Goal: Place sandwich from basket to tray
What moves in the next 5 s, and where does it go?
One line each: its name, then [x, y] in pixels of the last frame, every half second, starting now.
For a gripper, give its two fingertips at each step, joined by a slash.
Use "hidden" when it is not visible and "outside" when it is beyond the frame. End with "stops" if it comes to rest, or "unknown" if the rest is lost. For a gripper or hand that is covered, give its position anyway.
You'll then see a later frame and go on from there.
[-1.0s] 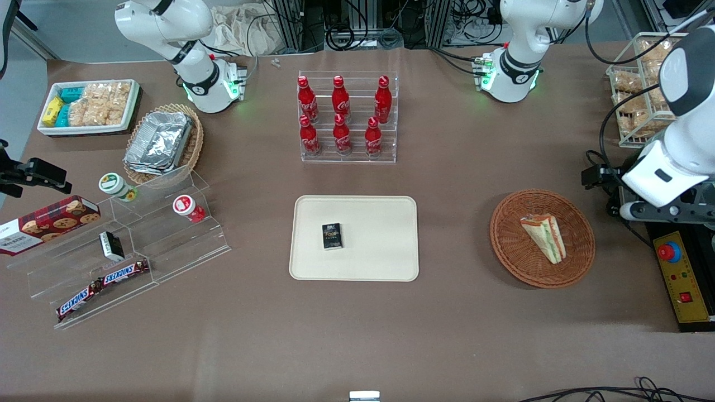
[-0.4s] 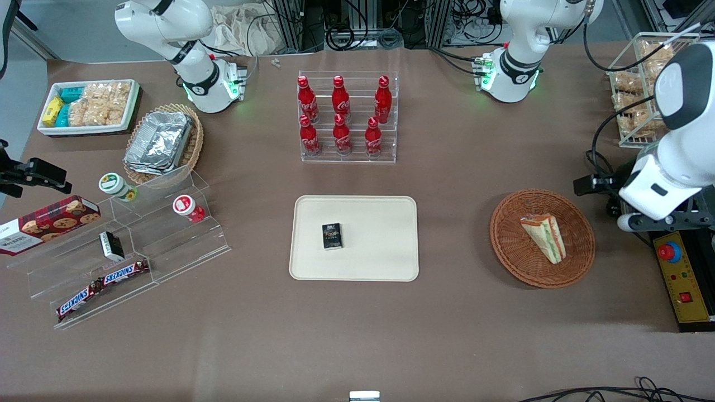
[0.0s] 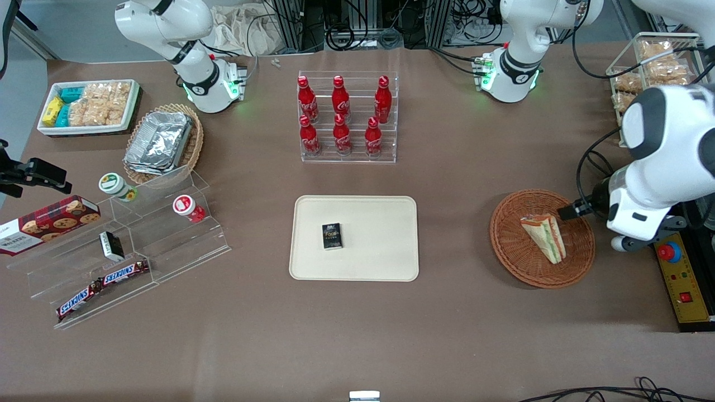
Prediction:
wrapped triangular sandwich: [544, 237] [544, 237] [544, 237] [544, 237] [548, 238] [487, 238] hidden hidden hidden [398, 238] [398, 238]
gripper: [565, 219]/[599, 204] [552, 235]/[577, 217] [544, 240]/[567, 222] [540, 240]/[557, 226] [550, 239]/[557, 234] [502, 224]/[509, 222] [408, 227]/[415, 227] [394, 234]/[401, 234] [395, 242]/[423, 239] [486, 233]/[525, 228] [563, 196]/[604, 201]

